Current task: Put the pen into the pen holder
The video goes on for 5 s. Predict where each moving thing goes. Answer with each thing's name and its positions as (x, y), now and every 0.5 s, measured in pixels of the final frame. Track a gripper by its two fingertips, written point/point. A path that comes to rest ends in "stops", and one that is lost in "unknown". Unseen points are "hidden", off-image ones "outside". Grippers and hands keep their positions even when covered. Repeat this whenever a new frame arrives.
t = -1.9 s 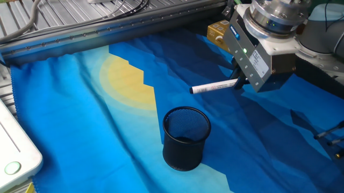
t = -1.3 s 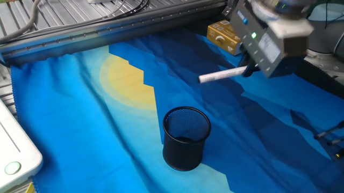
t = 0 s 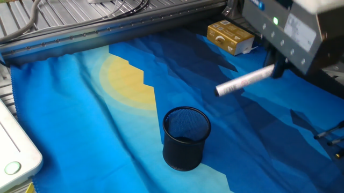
white marker pen with black cap: (253, 78) (247, 85) (240, 92) (237, 94) (237, 94) (235, 92) (231, 89) (224, 87) (219, 88) (223, 95) (222, 99)
robot gripper: (276, 77)/(269, 68) (269, 84)/(262, 75) (262, 91)/(255, 82) (258, 94)/(252, 86) (258, 93)/(252, 85) (256, 92)/(250, 84) (251, 89)/(246, 81) (244, 88)/(239, 80) (240, 90)/(235, 82) (245, 96)/(240, 88) (245, 100)/(240, 92)

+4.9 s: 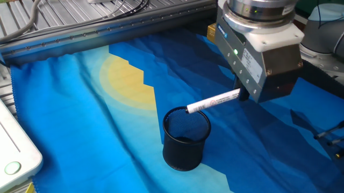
white marker pen with black cap: (220, 99) (228, 102) (233, 97) (227, 99) (220, 105) (213, 112) (211, 109) (209, 106) (206, 107) (200, 117) (192, 132)
robot gripper: (243, 100)/(238, 92) (251, 102)/(246, 94) (255, 95)/(249, 88) (247, 96)/(242, 90) (240, 102)/(235, 95) (232, 107)/(227, 100) (229, 104)/(224, 98) (226, 101)/(222, 95) (223, 102)/(218, 96) (224, 106)/(215, 97) (228, 108)/(211, 92)

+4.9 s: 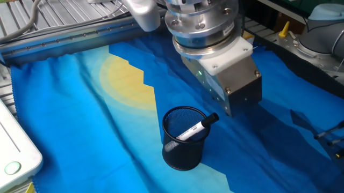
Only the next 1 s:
robot gripper: (228, 111)/(212, 95) (227, 95)/(210, 78) (199, 72)/(184, 56)

